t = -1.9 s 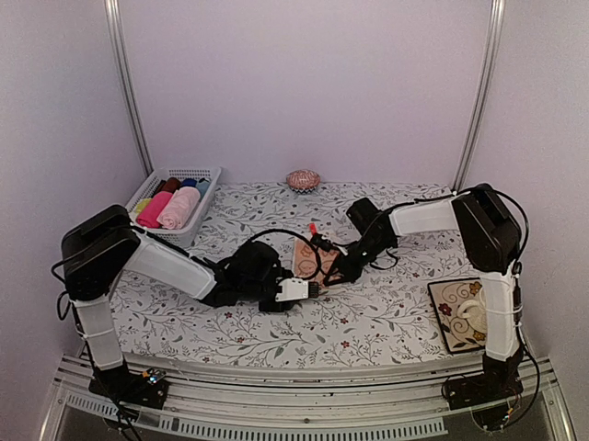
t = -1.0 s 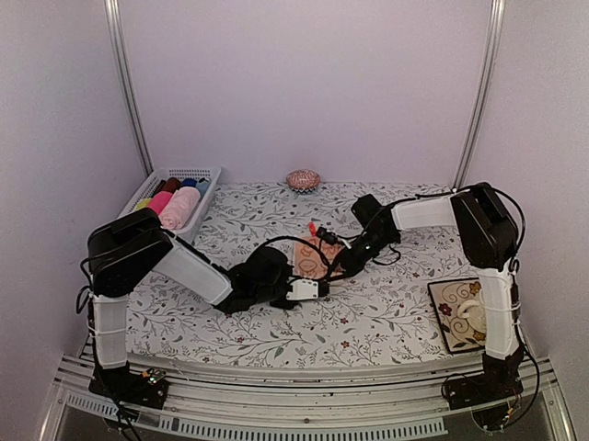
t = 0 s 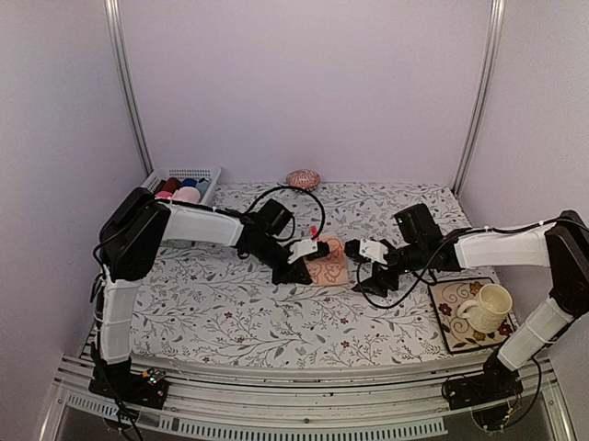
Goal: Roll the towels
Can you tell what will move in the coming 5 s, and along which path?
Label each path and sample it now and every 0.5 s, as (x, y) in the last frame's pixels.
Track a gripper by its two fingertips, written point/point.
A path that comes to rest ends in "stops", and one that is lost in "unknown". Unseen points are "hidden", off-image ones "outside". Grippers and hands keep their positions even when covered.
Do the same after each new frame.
orange patterned towel: (326, 262) (323, 261) (322, 263) (321, 265) (317, 269) (314, 272) (315, 273) (317, 273) (322, 273) (332, 275) (328, 275)
robot's left gripper: (308, 282)/(308, 282) (309, 281)/(309, 282) (309, 284)/(309, 284) (308, 285)/(308, 285) (289, 278)/(292, 289) (283, 276)/(285, 297) (303, 283)/(302, 300) (307, 280)/(306, 295) (312, 288)/(311, 291) (316, 288)/(316, 291) (318, 288)/(319, 289)
robot's right gripper: (353, 289)/(356, 261) (335, 298)/(333, 271) (331, 291)/(329, 269) (327, 287)/(327, 276) (324, 289)/(324, 285) (321, 292)/(321, 290) (323, 289)/(323, 287) (323, 288)/(324, 287) (332, 282)/(336, 275) (357, 282)/(361, 263) (344, 302)/(343, 277)

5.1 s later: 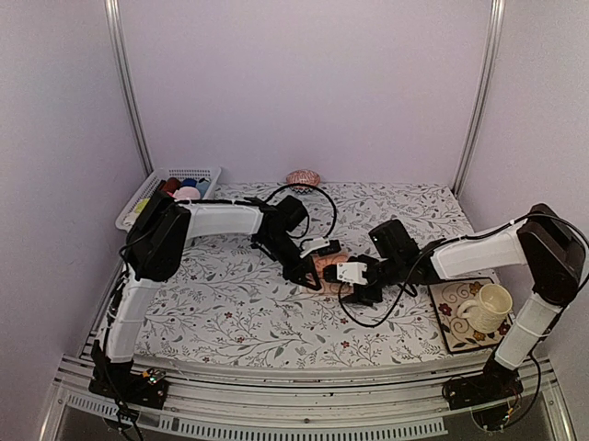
orange patterned towel: (327, 275) (326, 275) (325, 276) (325, 276) (324, 276) (326, 276) (327, 278) (335, 281) (347, 288) (341, 287) (339, 287)
robot's left gripper: (319, 288)/(319, 289) (318, 287)/(319, 288) (315, 285)/(317, 291) (290, 265)/(295, 286) (310, 282)/(309, 307) (312, 276)/(312, 296) (314, 285)/(313, 293) (323, 292)/(323, 294) (329, 296)/(329, 298) stops
robot's right gripper: (340, 300)/(340, 275) (335, 295)/(335, 276) (333, 291)/(333, 286) (334, 291)/(334, 287) (330, 285)/(330, 283) (330, 286)/(331, 284) (331, 289)/(331, 288) (339, 291)/(342, 282) (365, 287)/(373, 267) (364, 298)/(369, 273) (350, 312)/(350, 286)

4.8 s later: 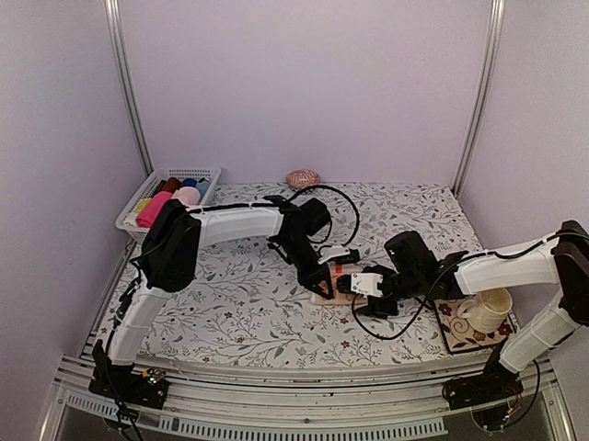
orange patterned towel: (340, 287) (338, 288) (330, 293) (327, 291) (325, 289) (325, 290) (329, 290) (343, 282) (354, 274) stops
robot's left gripper: (330, 296)/(330, 297) (329, 296)/(329, 297) (309, 284)/(315, 298) (292, 277)/(295, 300) (317, 284)/(317, 306) (318, 285)/(316, 305) (321, 291)/(321, 293) (330, 286)/(330, 288) (349, 276)/(350, 277) (354, 277)/(355, 278) (355, 277)/(356, 277)
robot's right gripper: (353, 312)/(354, 286) (347, 305)/(346, 286) (340, 302)/(340, 297) (333, 297)/(333, 293) (331, 293)/(332, 290) (332, 294)/(332, 291) (336, 293)/(339, 281) (373, 244)/(396, 226) (379, 242)/(407, 246) (382, 264)/(405, 280) (367, 268)/(385, 286)

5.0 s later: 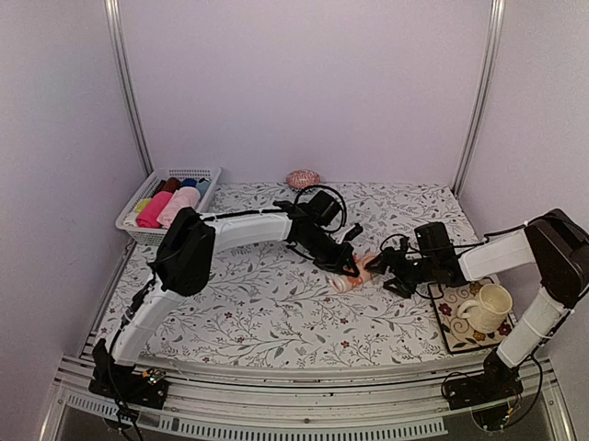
orange patterned towel: (354, 274) (354, 273) (351, 271) (346, 271) (342, 257) (338, 225) (335, 219) (333, 209) (333, 202) (332, 207) (323, 206)
robot's left gripper: (355, 277)/(356, 277) (351, 276)/(352, 276) (350, 275)/(351, 275) (345, 274)/(347, 273) (310, 264)/(321, 259) (320, 217)/(331, 210) (326, 216)/(336, 210) (330, 216)/(335, 211) (335, 210)/(342, 207) (336, 217)/(340, 216) (325, 215)/(327, 215)
robot's right gripper: (366, 266)/(384, 285) (354, 257)/(367, 277) (350, 256)/(361, 277) (349, 266)/(351, 270) (345, 257)/(348, 260) (339, 216)/(341, 217) (336, 210)/(337, 211) (335, 201)/(335, 202) (335, 194)/(337, 196) (333, 201)/(335, 202) (338, 195)/(354, 202)

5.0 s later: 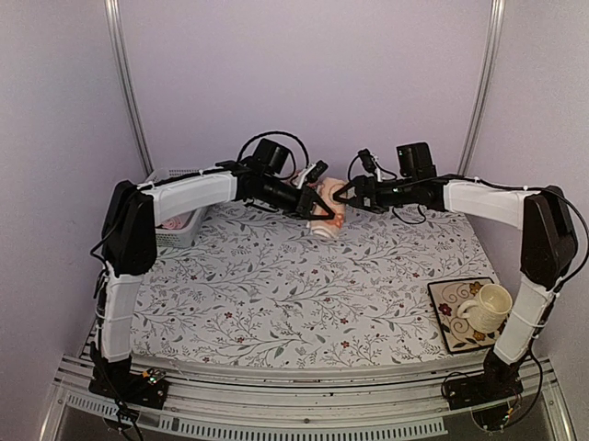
orange patterned towel: (329, 209) (247, 164) (210, 154) (204, 167) (199, 174) (196, 176) (197, 177) stops
robot's left gripper: (328, 216)/(330, 216) (243, 163)/(246, 163) (195, 177)/(198, 178) (195, 180)/(198, 181) (193, 185)/(197, 185) (191, 187)/(194, 187) (189, 186)/(203, 186) (191, 183)/(208, 185) (194, 171)/(210, 174) (196, 173)/(207, 175) (188, 169)/(203, 173)
robot's right gripper: (336, 196)/(350, 203) (370, 186)/(388, 193) (378, 212)/(398, 217) (381, 226)/(403, 231) (377, 222)/(399, 227) (368, 223)/(391, 228) (367, 221)/(389, 226) (363, 222)/(386, 228) (362, 220)/(384, 225) stops

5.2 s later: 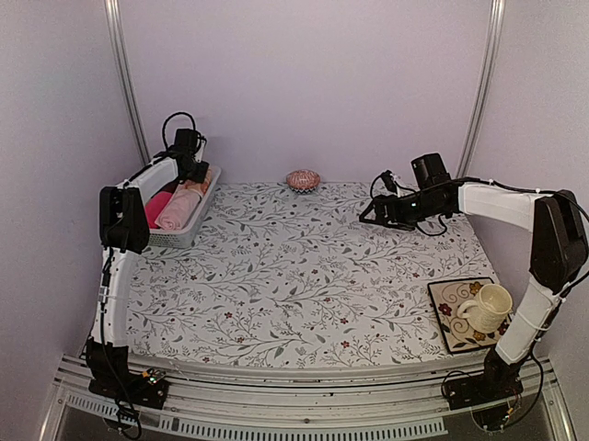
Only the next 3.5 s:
robot's left gripper: (187, 169)/(202, 173) (181, 170)/(196, 174) (171, 172)/(186, 176) (166, 177)/(180, 181) (162, 178)/(180, 183) (153, 159)/(179, 165) (161, 159)/(191, 163) (176, 219)/(206, 224)
robot's right gripper: (360, 219)/(382, 224) (358, 221)/(381, 225) (357, 221)/(380, 226) (357, 222)/(379, 227) (355, 223)/(378, 227) (355, 224)/(378, 229) (379, 207)/(407, 205) (422, 202)/(455, 197)

